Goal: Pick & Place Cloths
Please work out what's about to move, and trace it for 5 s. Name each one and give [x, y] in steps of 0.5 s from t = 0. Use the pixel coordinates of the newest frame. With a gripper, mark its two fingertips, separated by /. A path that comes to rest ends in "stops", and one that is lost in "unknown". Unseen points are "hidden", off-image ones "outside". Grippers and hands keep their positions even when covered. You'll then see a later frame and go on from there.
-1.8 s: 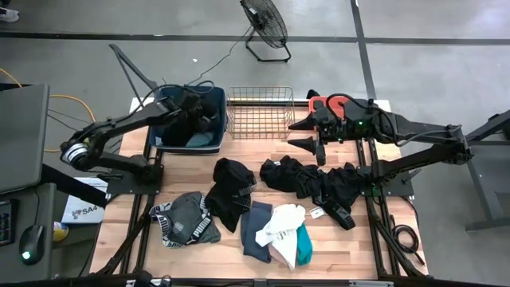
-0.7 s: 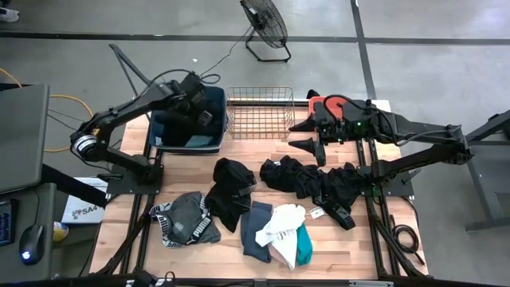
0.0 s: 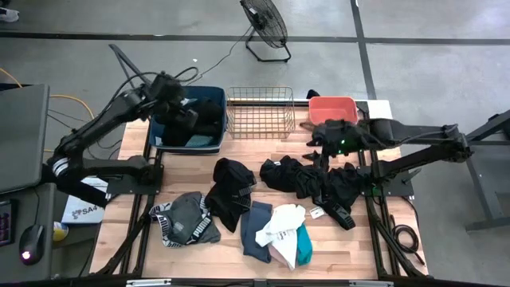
black underwear: [288, 176] [288, 176] [288, 176] [288, 176] [286, 176] [281, 175] [274, 171] [267, 165] [257, 152] [257, 130] [256, 114]
robot's left gripper: [183, 106]/[196, 114] [197, 116]/[207, 127] [202, 124]/[210, 136] [201, 128]/[209, 140] [201, 129]/[210, 140] [200, 127]/[209, 139] [205, 135]/[212, 148] [210, 152]/[213, 168] stops
robot's right gripper: [303, 157]/[307, 147] [303, 179]/[306, 169] [302, 187]/[302, 176] [298, 188]/[299, 177] [295, 182]/[298, 173] [288, 180]/[288, 179] [274, 167]/[274, 167] [266, 153]/[266, 153] [262, 132]/[263, 132] [263, 106]/[263, 106] [261, 89]/[261, 89]

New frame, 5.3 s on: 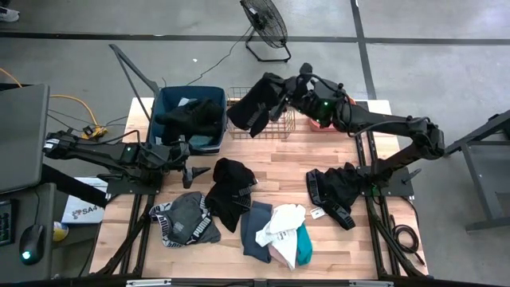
black underwear: [255, 105] [268, 96] [260, 110] [255, 119] stops
robot's right gripper: [268, 78]/[268, 77] [270, 77]/[270, 77] [260, 93]/[261, 93] [258, 103]/[258, 103] [256, 105]/[260, 103] [269, 109]/[275, 105] [303, 138]/[309, 131] [314, 175]/[319, 166] [321, 192]/[326, 183] [330, 182]/[339, 178] [335, 183]/[345, 181]

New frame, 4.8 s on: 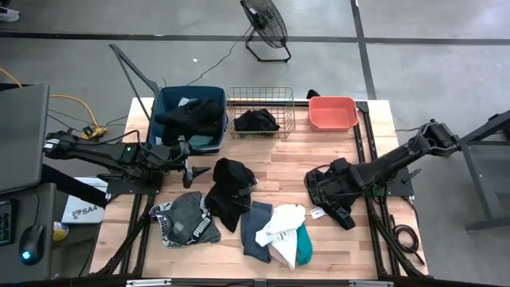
black boxers with white tag: [335, 192] [335, 194] [328, 191] [320, 189] [310, 183] [292, 163] [274, 140] [266, 120] [262, 102] [261, 98] [264, 105]
robot's right gripper: [334, 181]/[344, 178] [331, 188]/[341, 186] [331, 189]/[338, 187] [325, 188]/[325, 188] [303, 176]/[304, 176] [290, 157]/[290, 157] [278, 135]/[279, 135] [274, 106]/[274, 106] [266, 92]/[266, 91] [268, 90]/[268, 90] [272, 102]/[272, 102]

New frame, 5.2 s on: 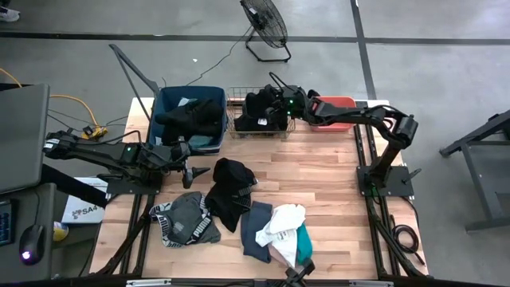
robot's left gripper: [206, 153]/[210, 168] [206, 153]/[210, 168] [206, 153]/[210, 168] [208, 155]/[212, 169] [206, 163]/[209, 177] [203, 172]/[206, 185] [201, 182]/[203, 195] [197, 187]/[198, 201] [196, 197]/[197, 211] [188, 200]/[193, 215] [179, 206]/[189, 219]
robot's right gripper: [270, 103]/[271, 102] [266, 104]/[274, 101] [282, 124]/[289, 117] [289, 155]/[294, 143] [293, 179]/[297, 167] [302, 182]/[306, 171] [311, 186]/[311, 174] [313, 181]/[312, 169] [312, 175]/[311, 163] stops

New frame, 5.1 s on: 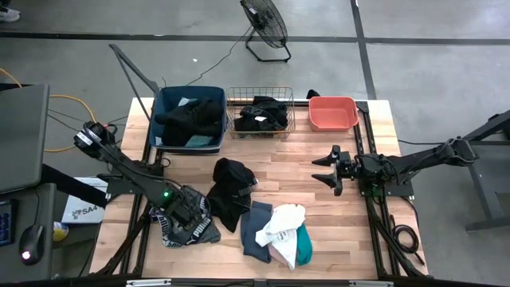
gray boxers with lettered waistband: [186, 220] [186, 220] [185, 220] [187, 219] [191, 215] [205, 197] [223, 165] [239, 135] [257, 120] [255, 95] [261, 97]
robot's left gripper: [178, 207]/[189, 219] [180, 210]/[191, 221] [183, 213]/[187, 218] [186, 216]/[186, 216] [191, 212]/[191, 213] [202, 197]/[202, 198] [216, 157]/[216, 158] [234, 121]/[234, 122] [252, 108]/[252, 109] [254, 84]/[254, 85] [259, 88]/[260, 88]

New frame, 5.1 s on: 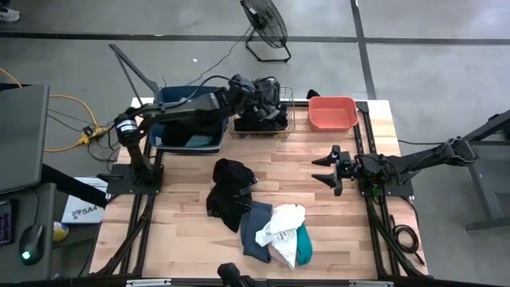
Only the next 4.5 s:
gray boxers with lettered waistband: [262, 98] [260, 107] [258, 110] stops
robot's left gripper: [259, 91]/[259, 92] [254, 109]/[254, 109] [249, 113]/[250, 113] [247, 108]/[252, 113] [239, 101]/[248, 109] [244, 105]/[244, 105] [254, 117]/[254, 117] [256, 117]/[257, 117] [249, 111]/[255, 120] [233, 139]/[232, 151]

